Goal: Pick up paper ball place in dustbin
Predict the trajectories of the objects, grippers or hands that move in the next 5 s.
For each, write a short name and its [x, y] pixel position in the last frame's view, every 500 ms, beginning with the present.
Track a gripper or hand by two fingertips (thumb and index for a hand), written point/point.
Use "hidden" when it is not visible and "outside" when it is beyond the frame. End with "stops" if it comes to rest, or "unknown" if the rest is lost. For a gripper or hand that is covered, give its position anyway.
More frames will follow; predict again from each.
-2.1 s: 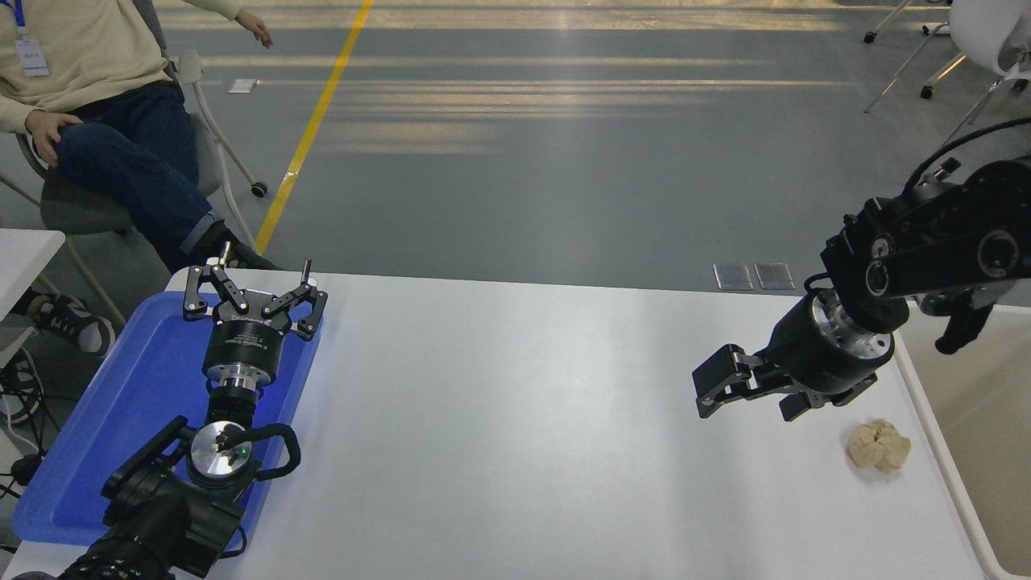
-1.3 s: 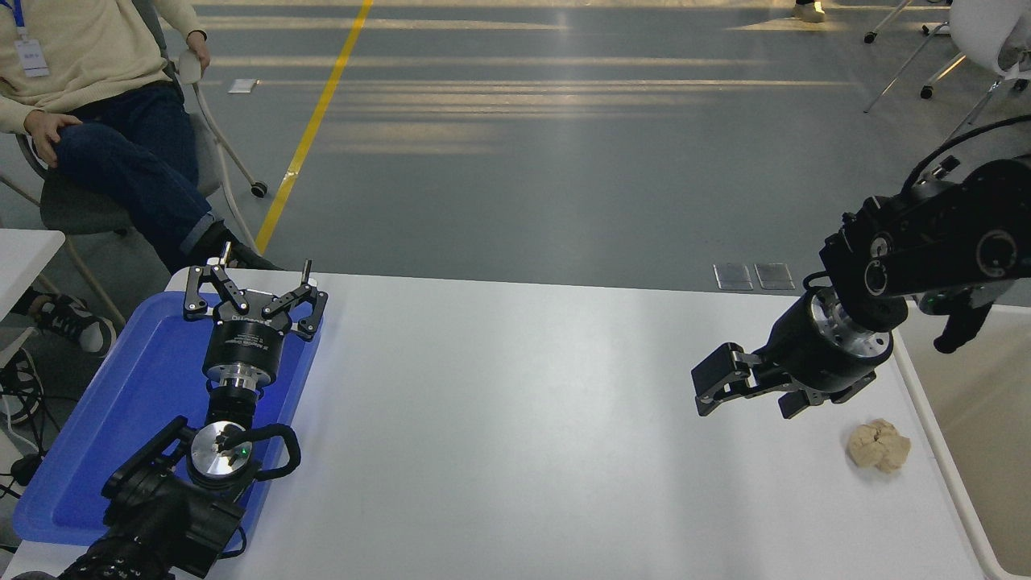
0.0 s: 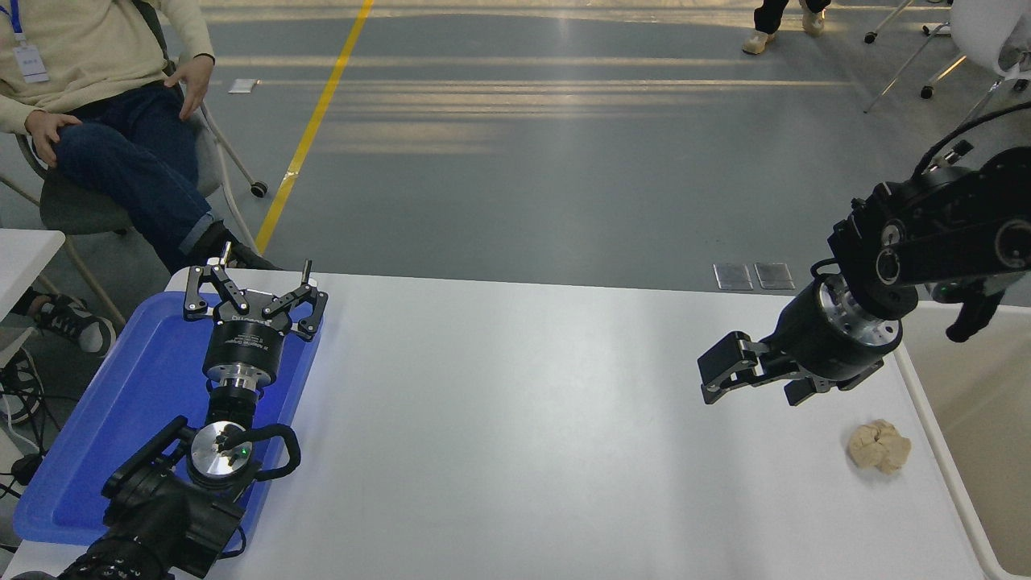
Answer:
crumpled brown paper ball: [878, 446] [878, 446] [878, 446] [878, 446] [878, 446] [878, 446] [878, 446] [878, 446] [881, 448] [876, 449] [876, 418]
right hand: [168, 82]/[182, 116] [183, 108]/[206, 124] [185, 108]/[208, 124] [185, 108]/[206, 124] [184, 108]/[206, 124] [185, 108]/[208, 124] [185, 108]/[208, 124] [185, 108]/[208, 124] [185, 108]/[208, 124] [185, 108]/[206, 124] [182, 89]/[201, 107]
robot's right gripper: [710, 393]/[787, 395] [766, 388]/[845, 390] [851, 384]/[929, 377] [881, 398]/[955, 387] [871, 417]/[943, 410] [869, 422]/[940, 421] [855, 433]/[925, 437] [849, 441]/[914, 446] [874, 452]/[875, 452] [868, 453]/[868, 453] [867, 424]/[867, 424]

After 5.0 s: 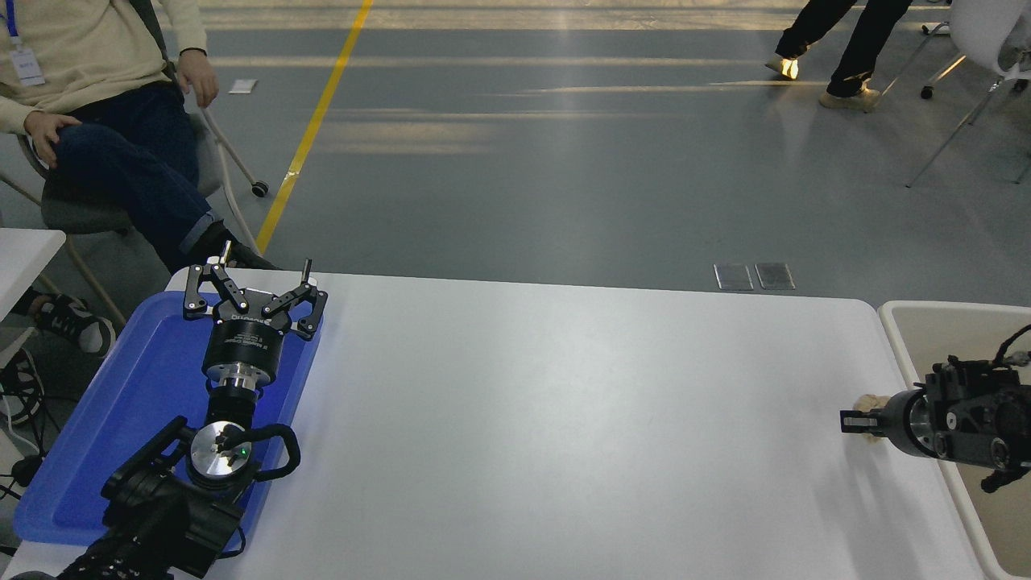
crumpled brown paper ball: [876, 417] [900, 360] [905, 321] [896, 316] [888, 317] [888, 318] [951, 324] hidden hidden hidden [1027, 435]
right hand: [182, 89]/[201, 106] [241, 68]/[254, 78] [201, 95]/[209, 104] [253, 59]/[260, 74] [253, 15]/[250, 54] [241, 22]/[261, 59] [187, 68]/[199, 88] [179, 61]/[189, 76] [180, 53]/[182, 60] [171, 42]/[185, 66] [164, 48]/[187, 60]
robot's right gripper: [867, 422]/[867, 422] [892, 366]/[892, 366] [899, 324]/[899, 324] [885, 316]/[885, 316] [879, 319]/[879, 319] [879, 320]/[879, 320] [929, 333]/[929, 333] outside outside outside outside

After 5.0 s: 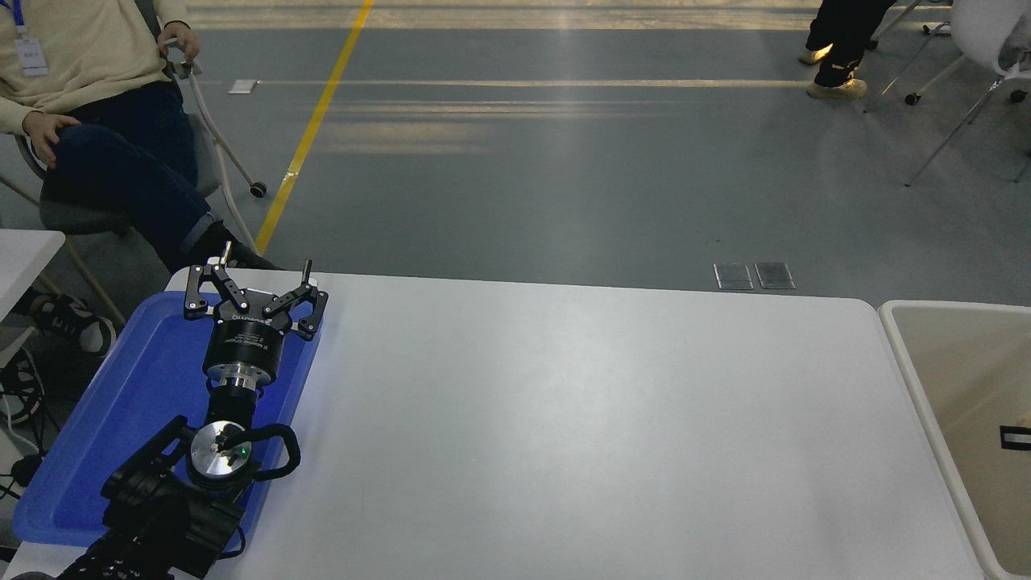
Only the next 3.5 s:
crumpled brown paper ball: [1028, 435] [1007, 438] hidden hidden hidden hidden hidden hidden
robot's right gripper: outside [985, 438]/outside [974, 421]/outside [945, 308]/[993, 353] [871, 217]/[863, 277] [801, 169]/[756, 225] [761, 193]/[705, 239] [750, 212]/[692, 252]

